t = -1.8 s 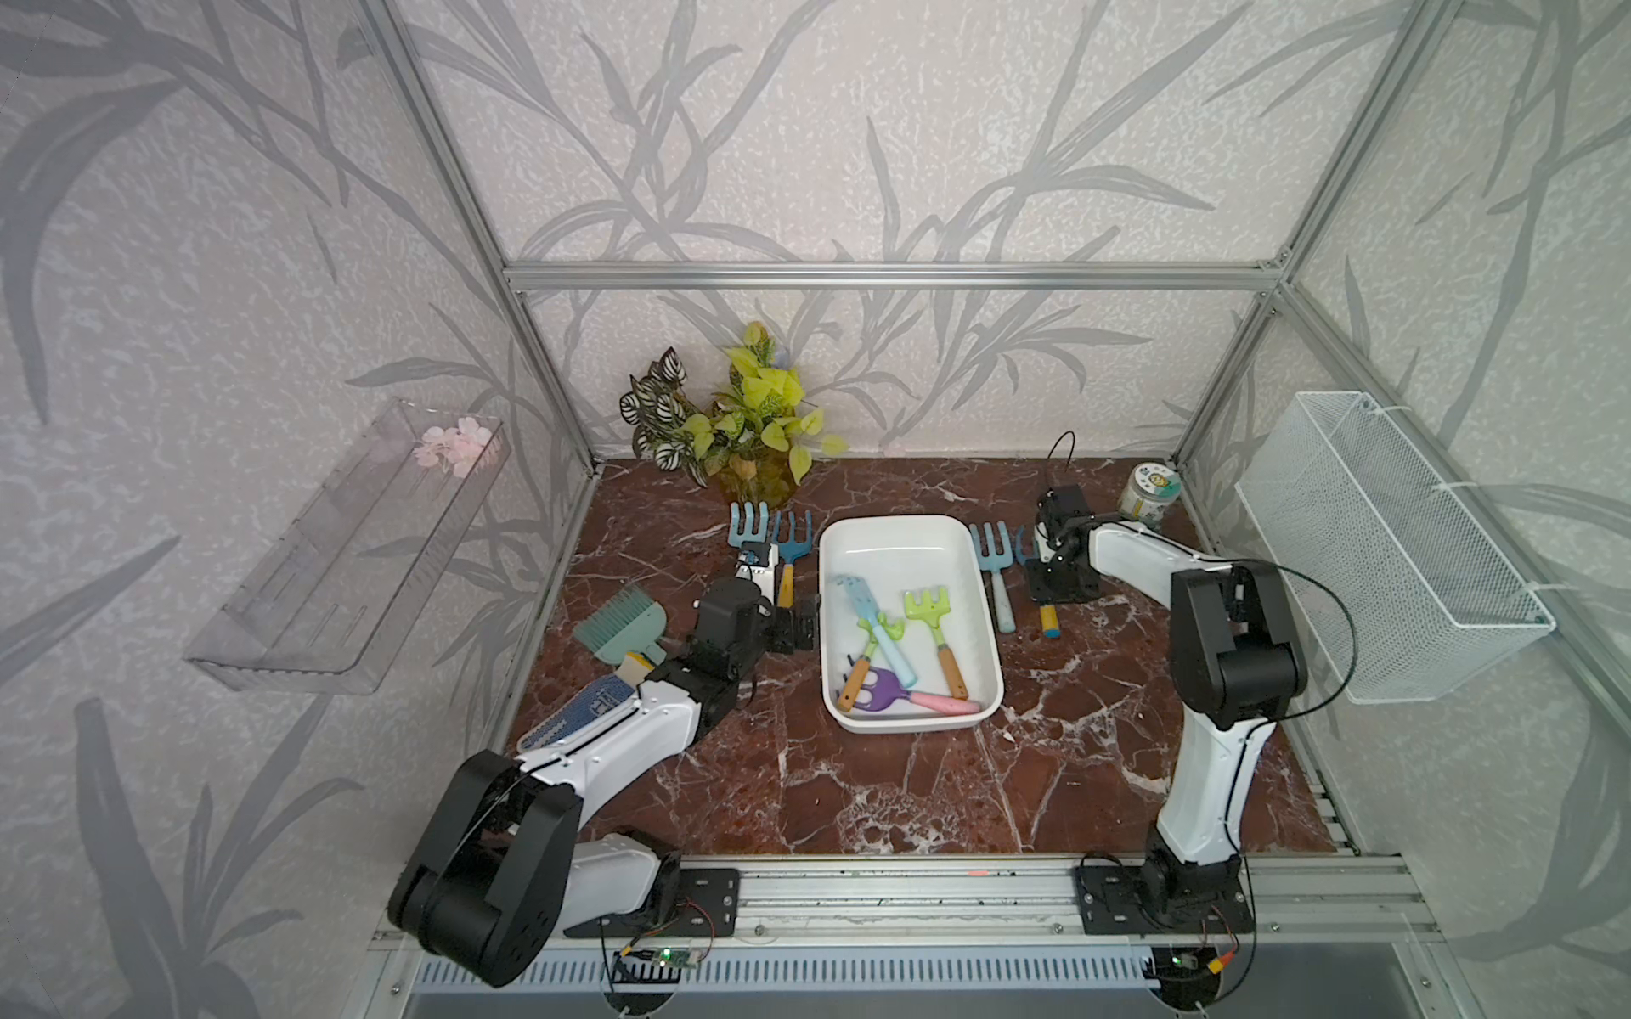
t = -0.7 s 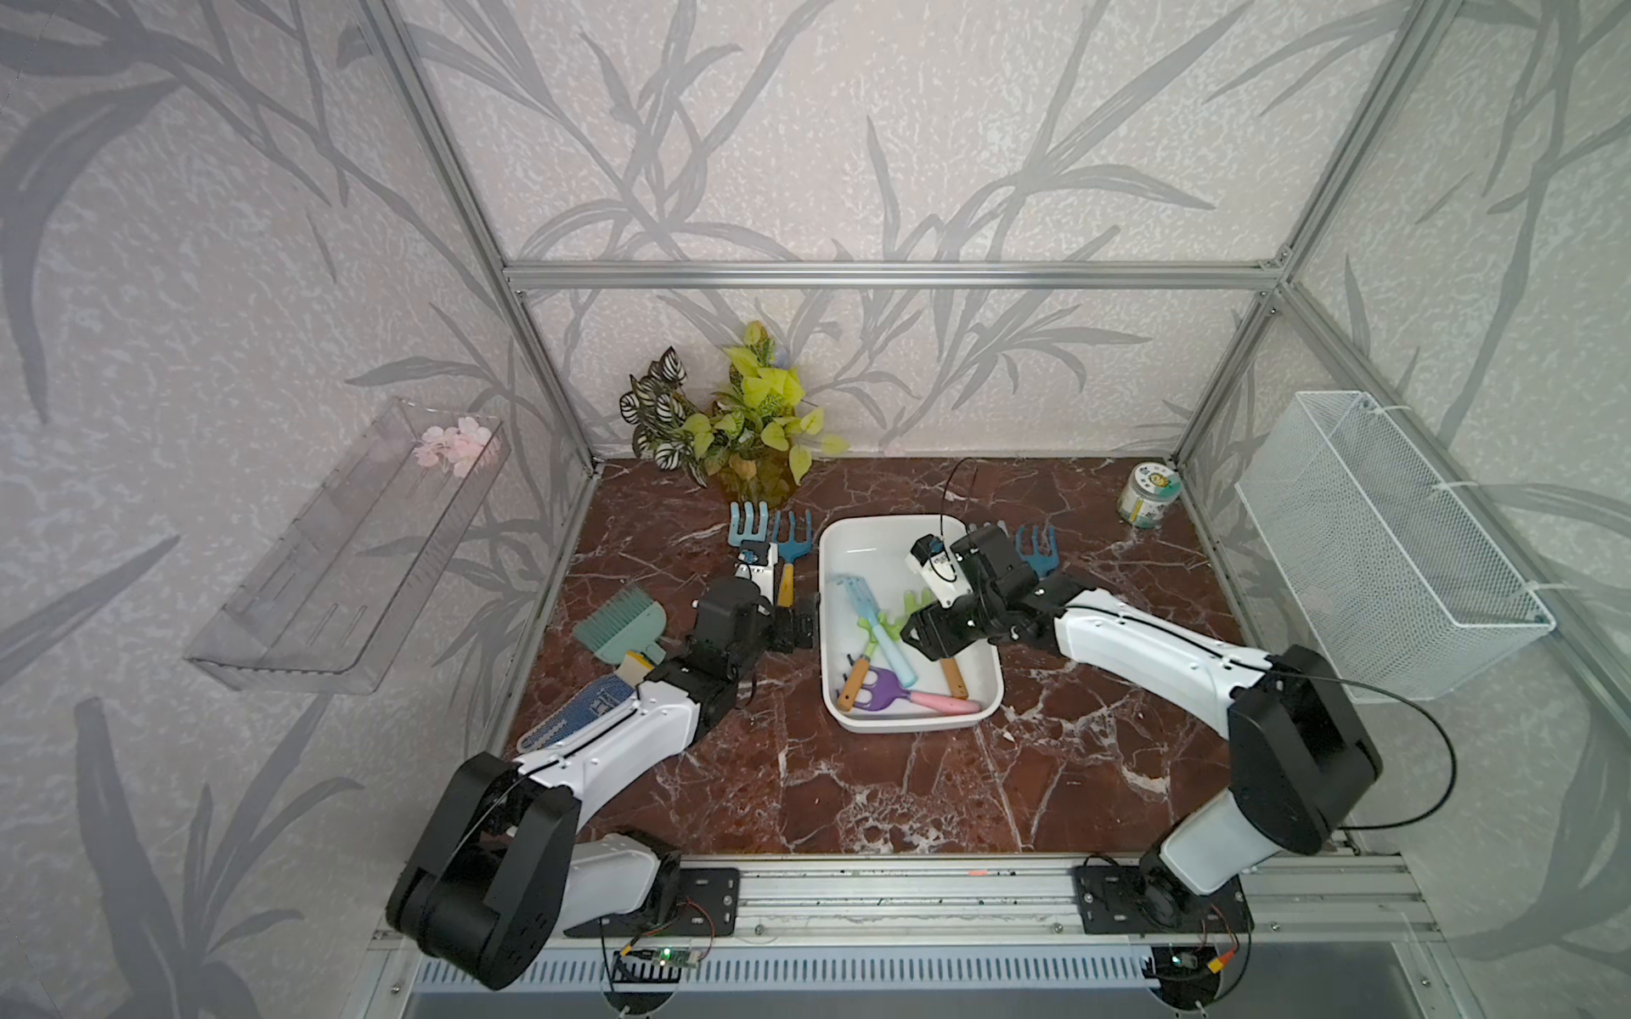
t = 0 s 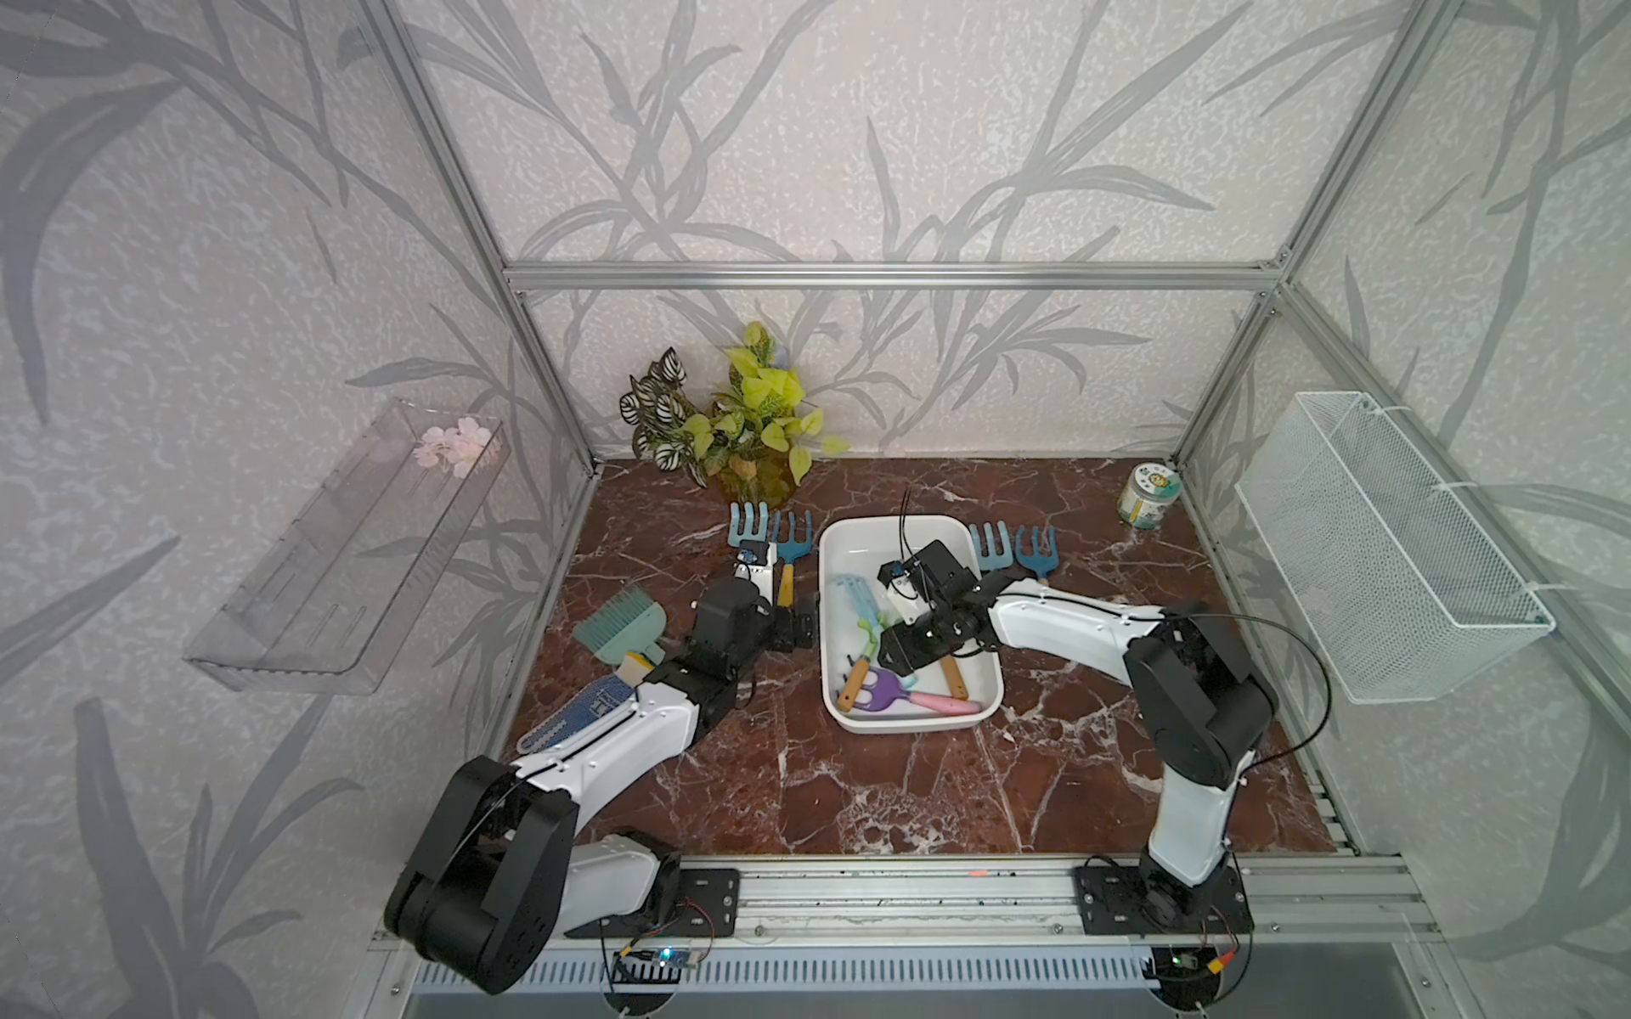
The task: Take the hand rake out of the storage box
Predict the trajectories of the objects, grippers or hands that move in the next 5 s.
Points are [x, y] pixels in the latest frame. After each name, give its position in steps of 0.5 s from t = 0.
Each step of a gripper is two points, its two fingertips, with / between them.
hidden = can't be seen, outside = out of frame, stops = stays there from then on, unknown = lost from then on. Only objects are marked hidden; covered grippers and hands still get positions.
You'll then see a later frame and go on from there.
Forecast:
light blue hand rake: [874, 627] [874, 627] [881, 618] [895, 594] [900, 568] [882, 562] [877, 564] [873, 567] [849, 578] [777, 616] [746, 657]
robot's left gripper: [758, 588]/[818, 596] [759, 583]/[819, 590] [769, 575]/[827, 583] [794, 581]/[844, 590] [849, 580]/[877, 591] [869, 575]/[887, 584] [875, 571]/[883, 575] [879, 574]/[883, 576] [848, 587]/[855, 588] [772, 628]/[783, 627] [730, 665]/[742, 665]
robot's right gripper: [878, 660]/[903, 649] [881, 661]/[898, 655] [882, 658]/[892, 654] [894, 636]/[904, 632] [900, 612]/[908, 608] [884, 609]/[889, 606] [879, 615]/[883, 611] [879, 617]/[884, 612] [884, 618]/[909, 598] [916, 624]/[946, 607] [921, 619]/[949, 601]

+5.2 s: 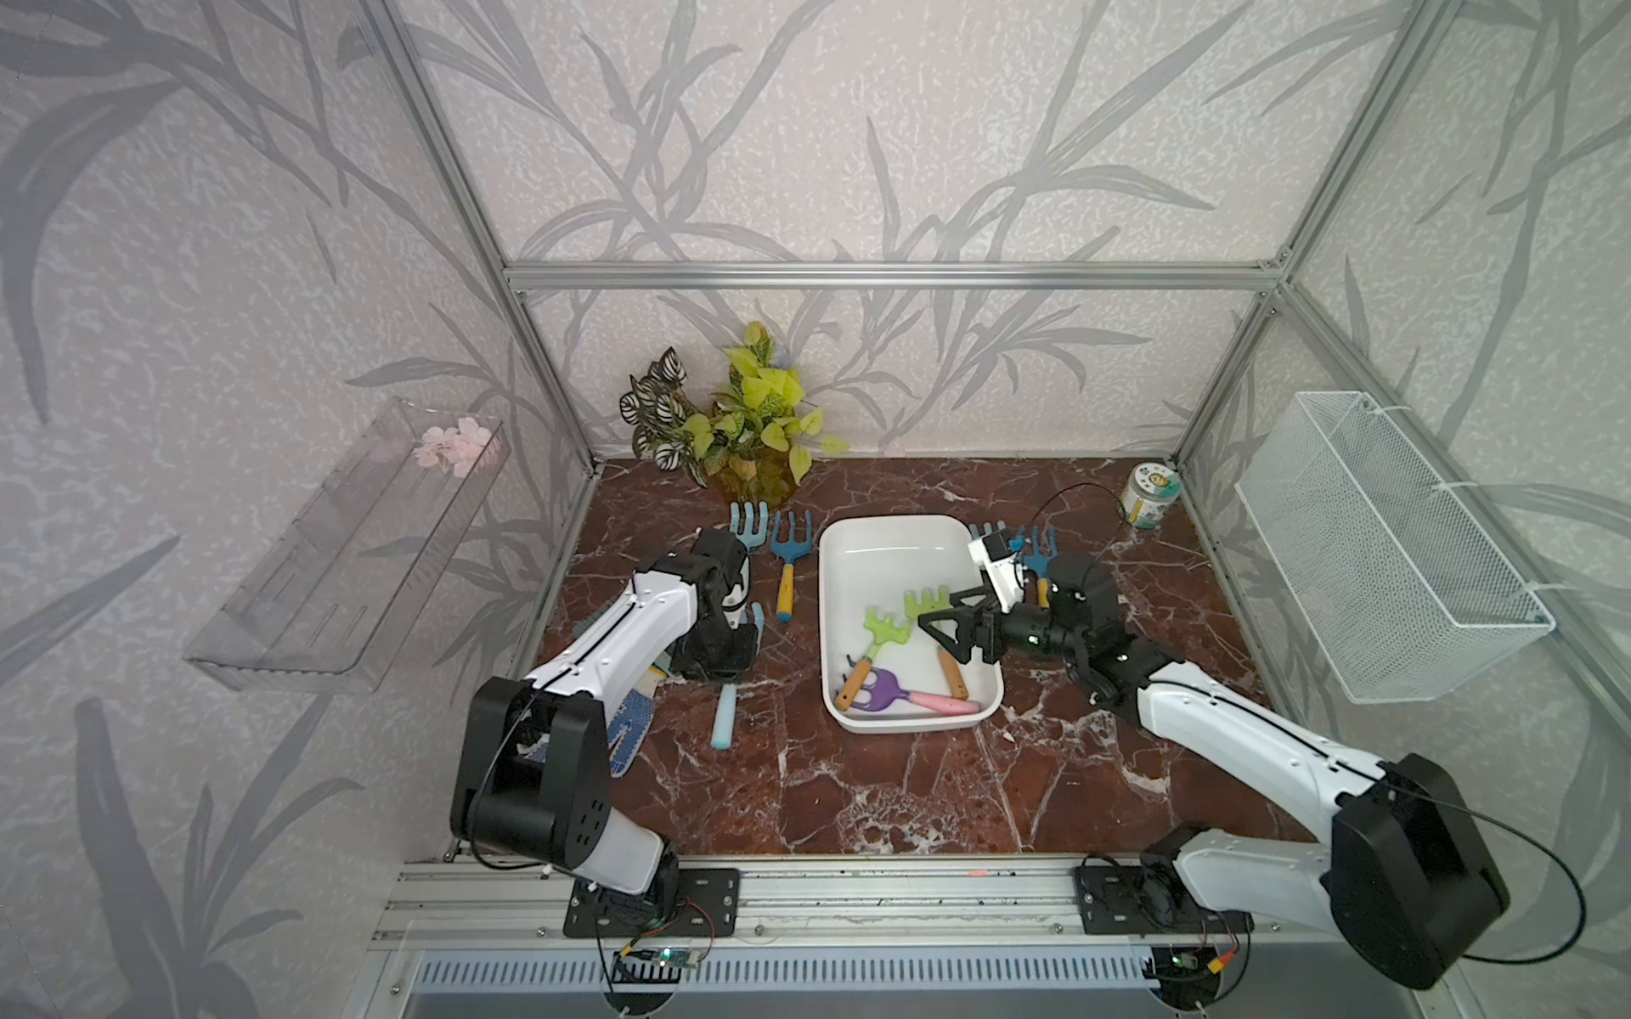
robot's left gripper: [727, 679]/[738, 679] [715, 682]/[726, 682] [716, 681]/[727, 681] [701, 679]/[726, 680] [697, 667]/[735, 669] [784, 614]/[820, 620] [838, 630]/[875, 640] [853, 654]/[887, 667] [856, 655]/[880, 666] stops
robot's right gripper: [921, 619]/[949, 600] [924, 617]/[951, 599] [924, 617]/[951, 599] [926, 614]/[957, 595] [934, 614]/[967, 598] [947, 616]/[986, 602] [981, 614]/[1034, 606] [1006, 604]/[1057, 607] stops

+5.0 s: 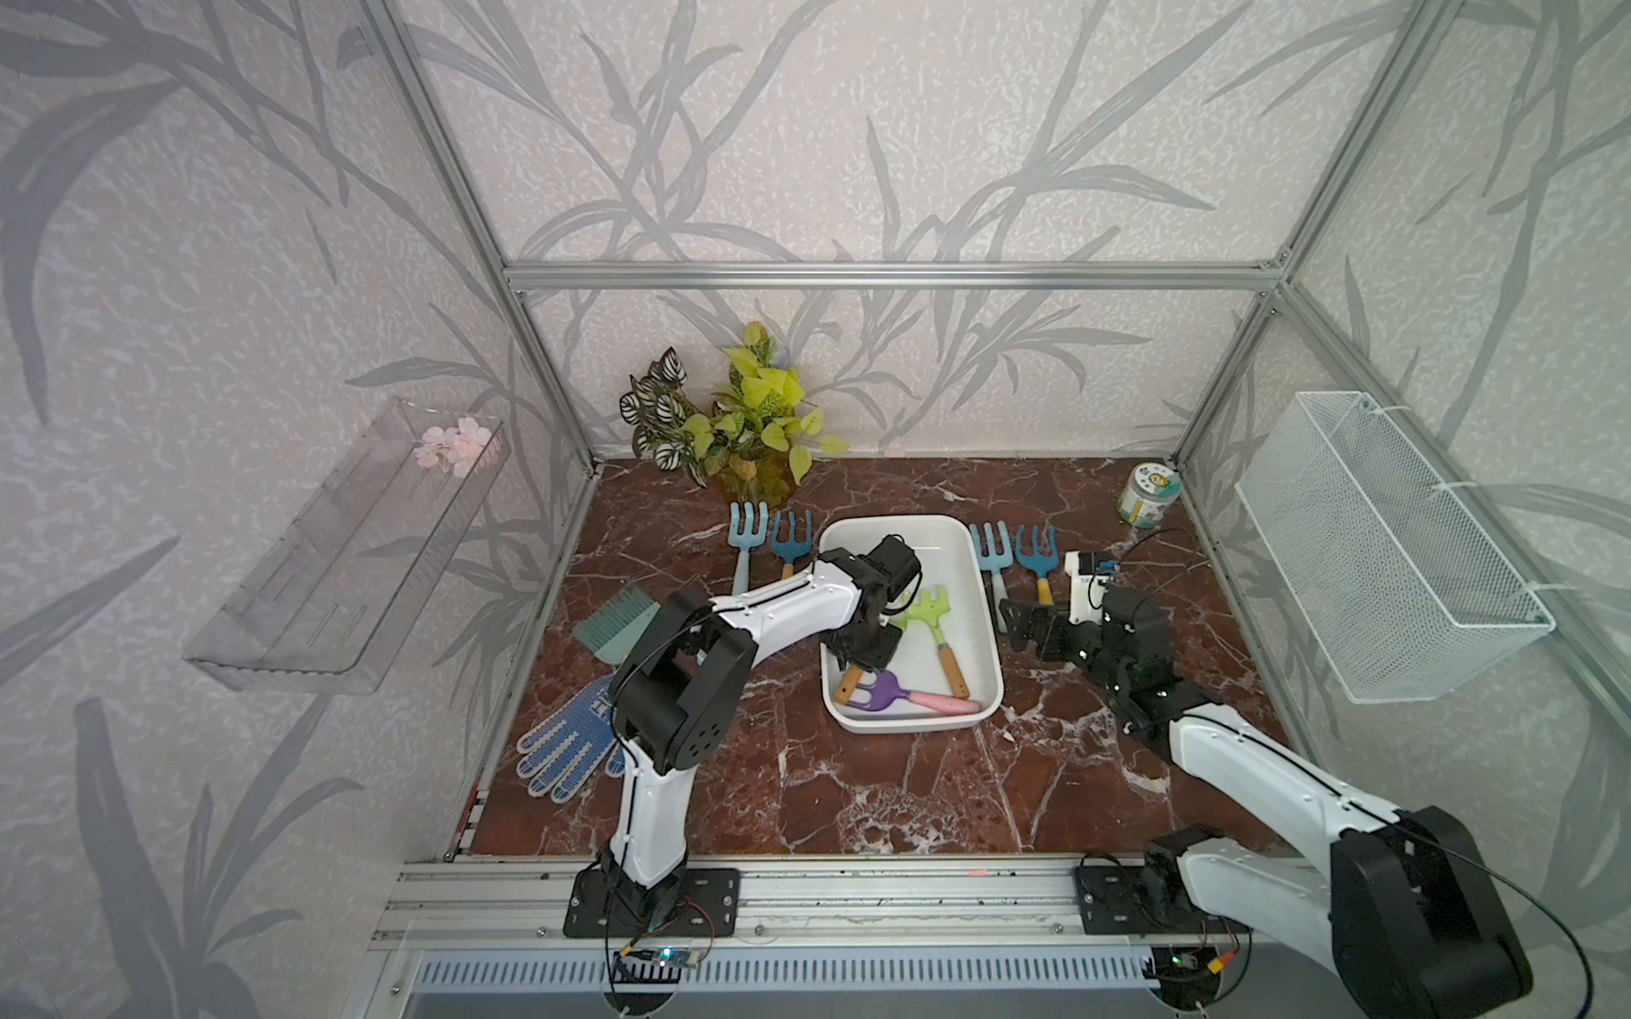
small green rake with wooden handle: [869, 652] [868, 627] [853, 614] [796, 654] [777, 680] stops
robot's left gripper: [858, 655]/[871, 662] [862, 620]/[877, 625] [841, 611]/[856, 615] [781, 652]/[797, 654] [767, 686]/[782, 687] [764, 693]/[779, 693] [760, 692]/[774, 692] [746, 687]/[784, 689] [761, 592]/[817, 596] [777, 594]/[837, 606] [780, 587]/[839, 600]
robot's right gripper: [1003, 602]/[1052, 605] [1002, 602]/[1051, 604] [1001, 604]/[1049, 607] [999, 605]/[1048, 608] [998, 608]/[1046, 610] [997, 609]/[1045, 611] [997, 609]/[1045, 611] [997, 609]/[1045, 611] [994, 612]/[1042, 613] [969, 587]/[1015, 584] [937, 611]/[982, 597]

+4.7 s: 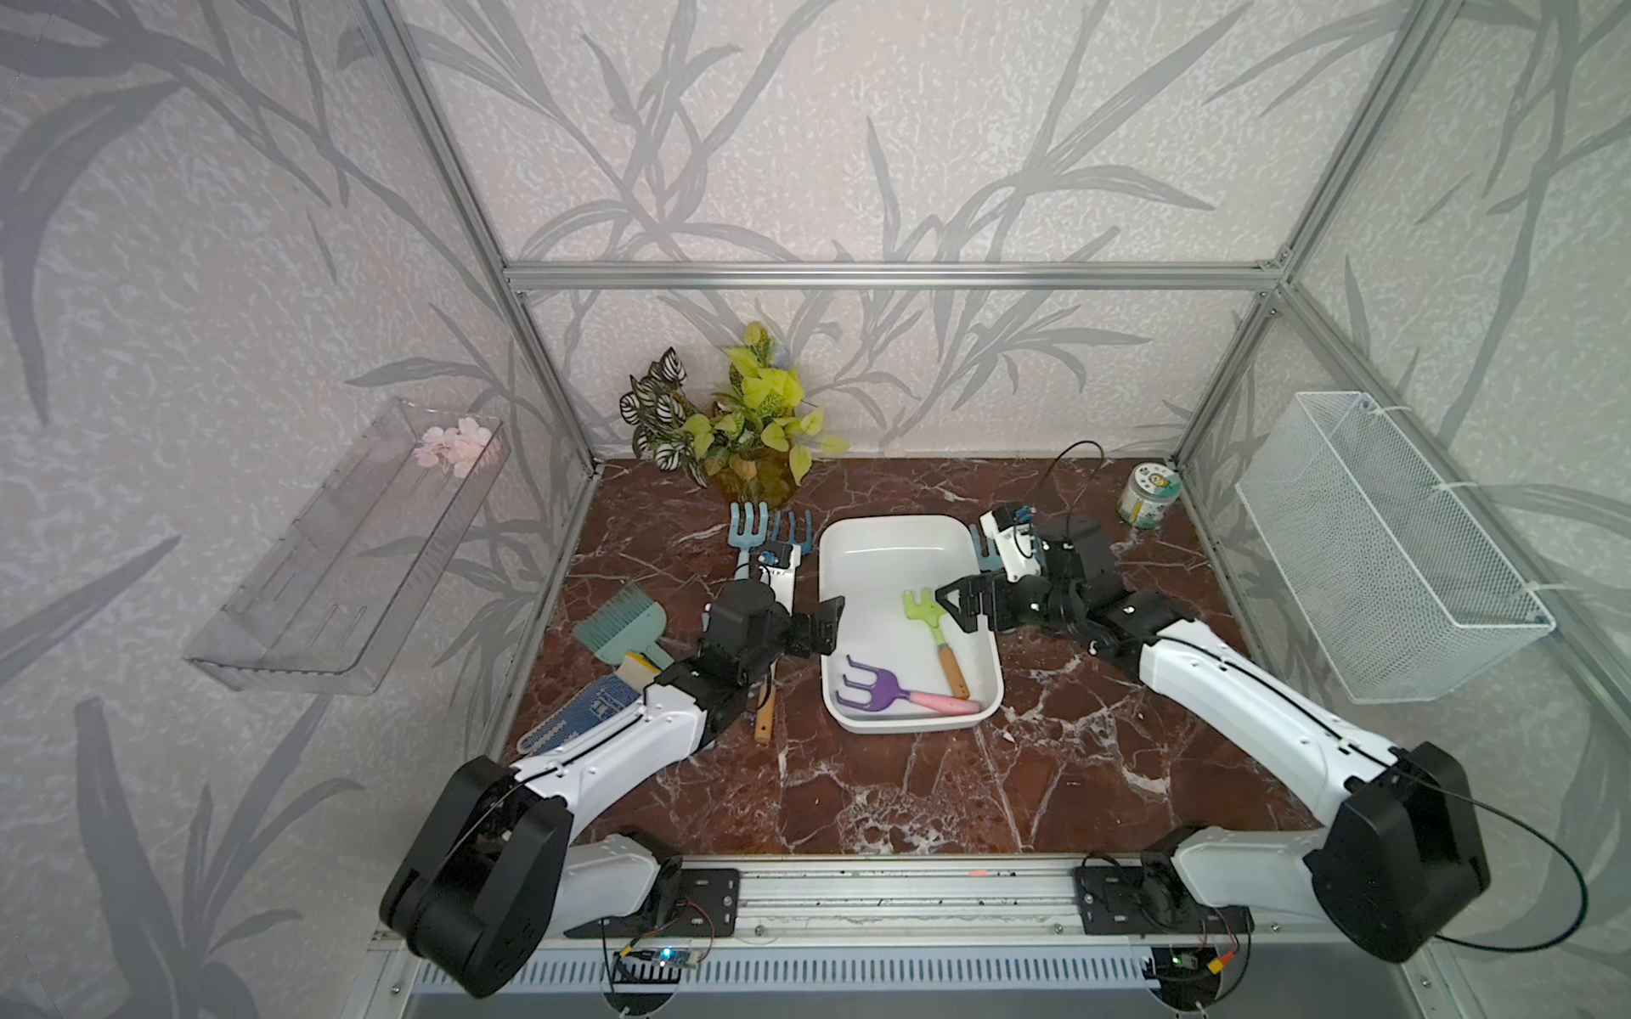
wide green rake with wooden handle: [938, 637] [938, 637] [938, 637] [938, 637] [938, 637] [932, 638] [925, 634] [956, 623] [1020, 635] [1063, 655] [1067, 679]
robot's right gripper: [939, 592]/[986, 582] [922, 632]/[967, 610] [919, 660]/[955, 640] [918, 649]/[947, 636] [924, 655]/[948, 645] [924, 652]/[936, 647] [921, 647]/[933, 643] [938, 620]/[951, 617] [1019, 638]/[1034, 635] [1061, 668]/[1076, 666] [1064, 692]/[1079, 690]

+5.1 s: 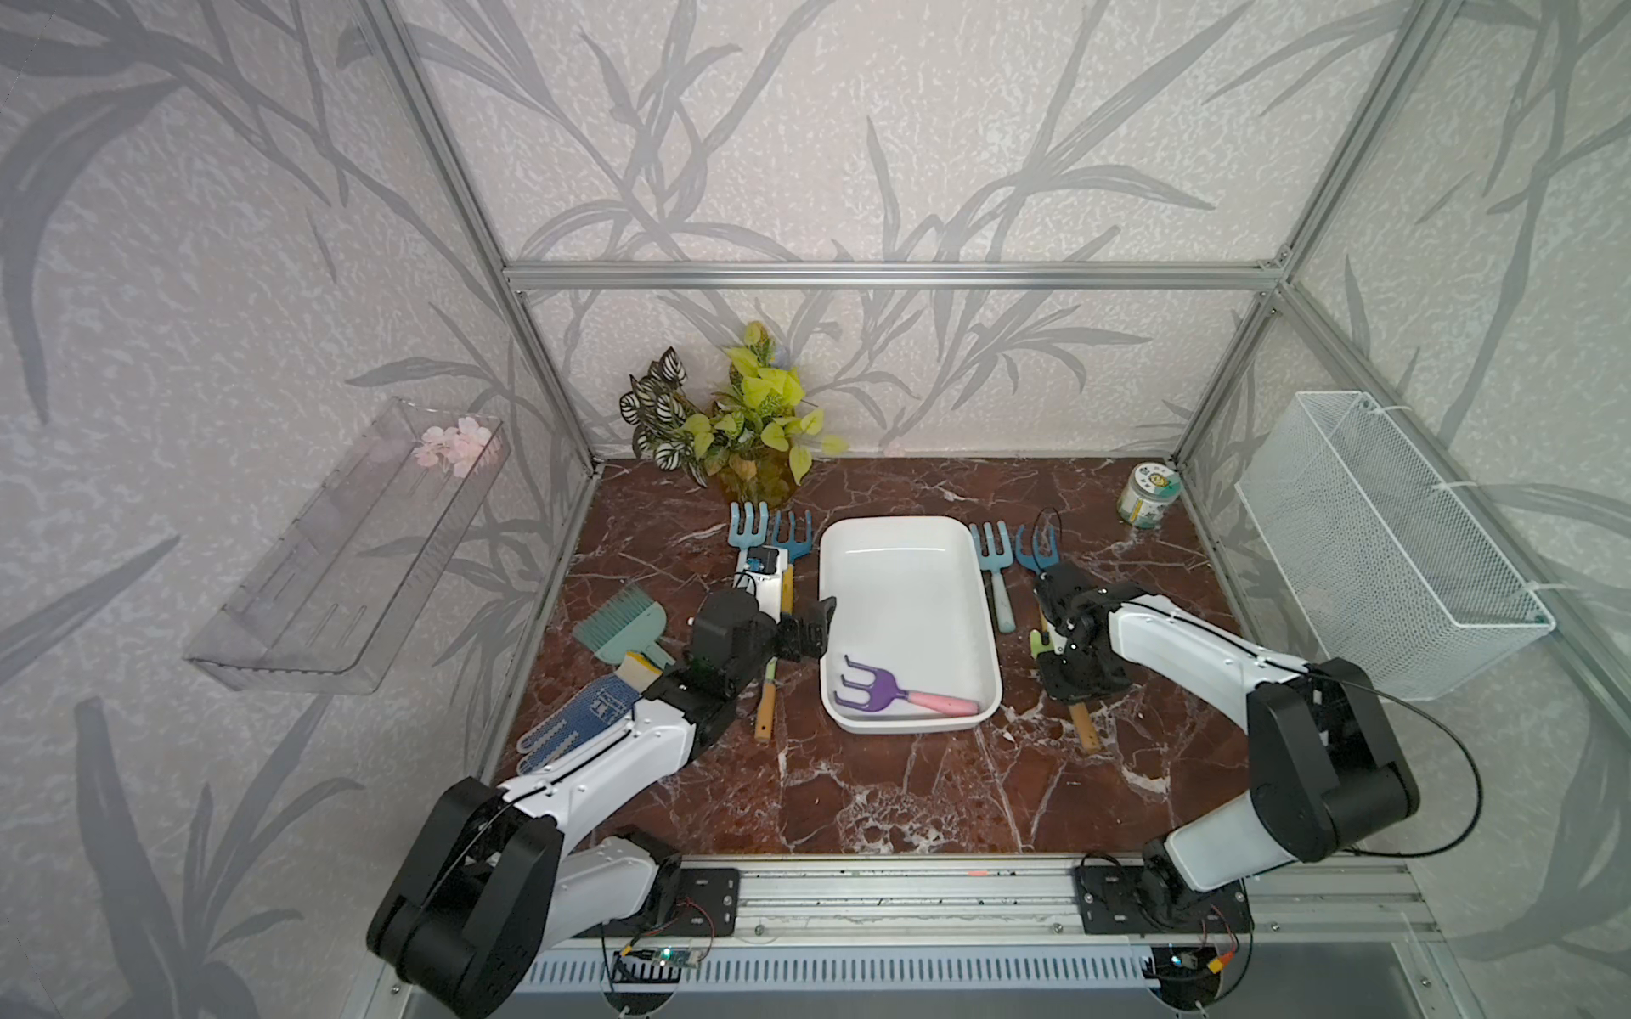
robot's left gripper: [774, 588]/[832, 601] [773, 589]/[832, 602] [771, 586]/[831, 599] [771, 589]/[830, 602] [774, 594]/[832, 607] [758, 585]/[819, 593] [724, 595]/[786, 593] stops
robot's right gripper: [1063, 697]/[1077, 695] [1063, 707]/[1078, 706] [1057, 709]/[1086, 707] [1043, 681]/[1107, 678] [1007, 674]/[1063, 667] [933, 665]/[980, 642] [860, 681]/[903, 649] [836, 708]/[879, 671] [863, 667]/[904, 641] [860, 672]/[902, 646] [835, 677]/[875, 648]

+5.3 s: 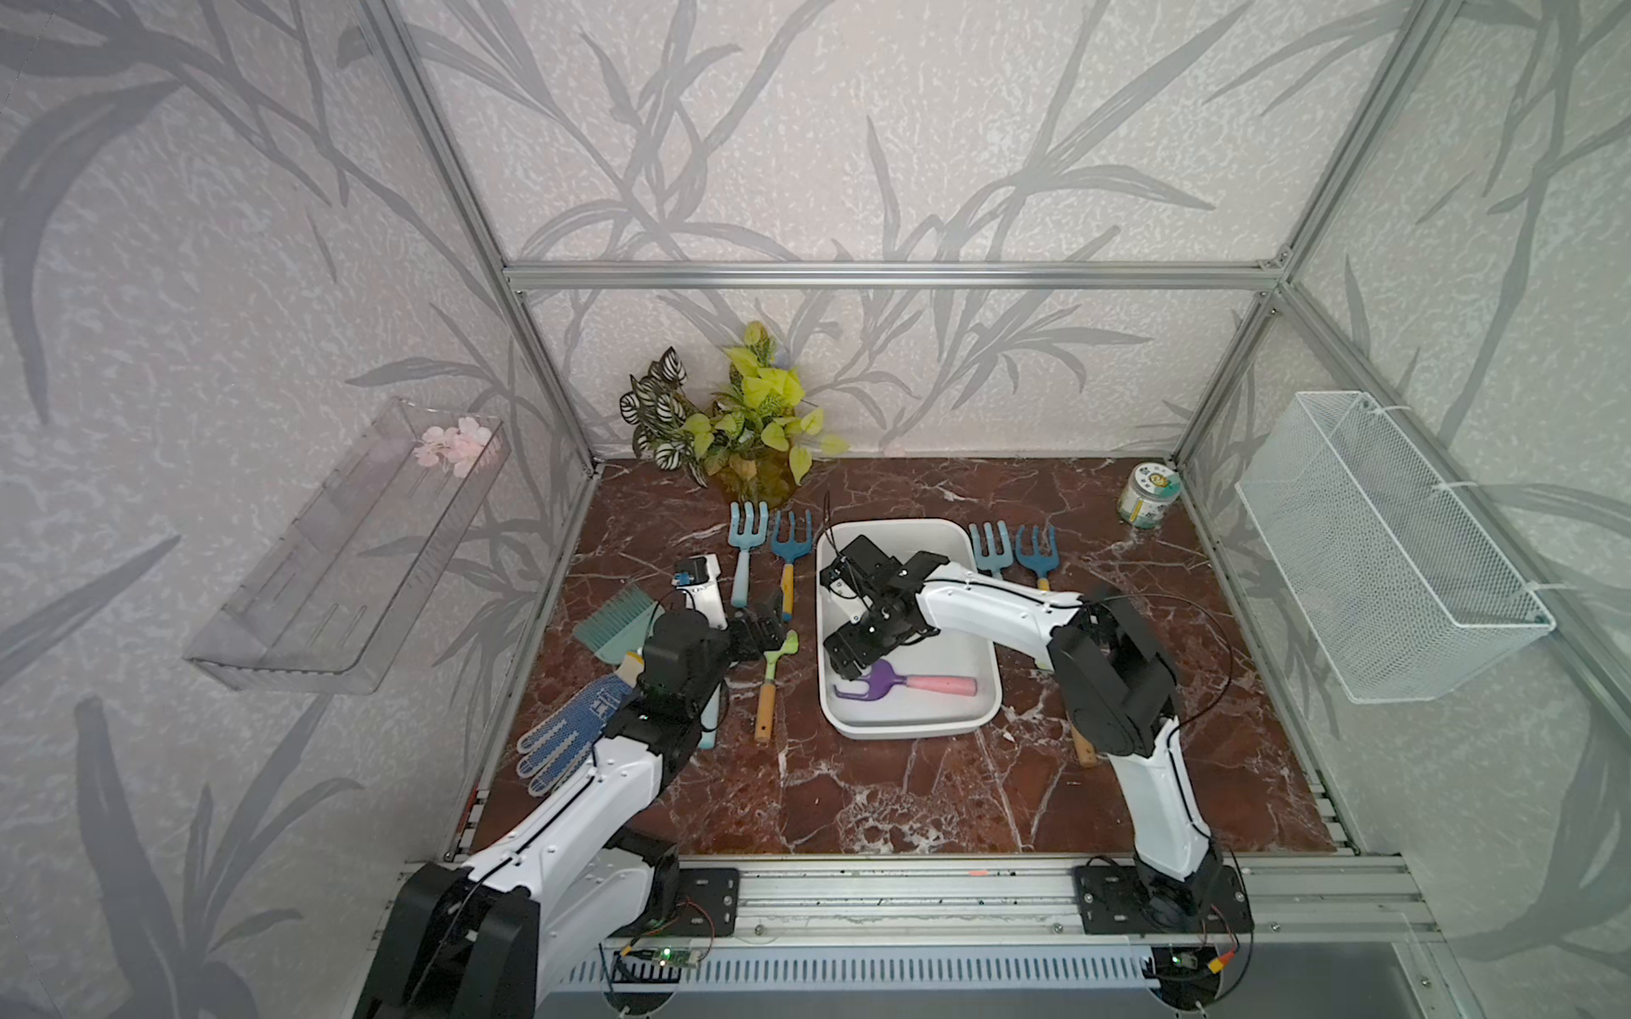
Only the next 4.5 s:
purple rake with pink handle: [905, 680] [908, 678] [912, 676] [913, 676] [915, 677] [905, 659] [902, 649] stops
robot's right gripper: [835, 663]/[874, 636] [860, 633]/[899, 611] [879, 645]/[922, 619] [903, 687]/[940, 659] [906, 698]/[933, 676] [899, 660]/[910, 653] [885, 601]/[899, 595] [904, 658]/[937, 636] [897, 662]/[922, 640] [908, 659]/[918, 651]

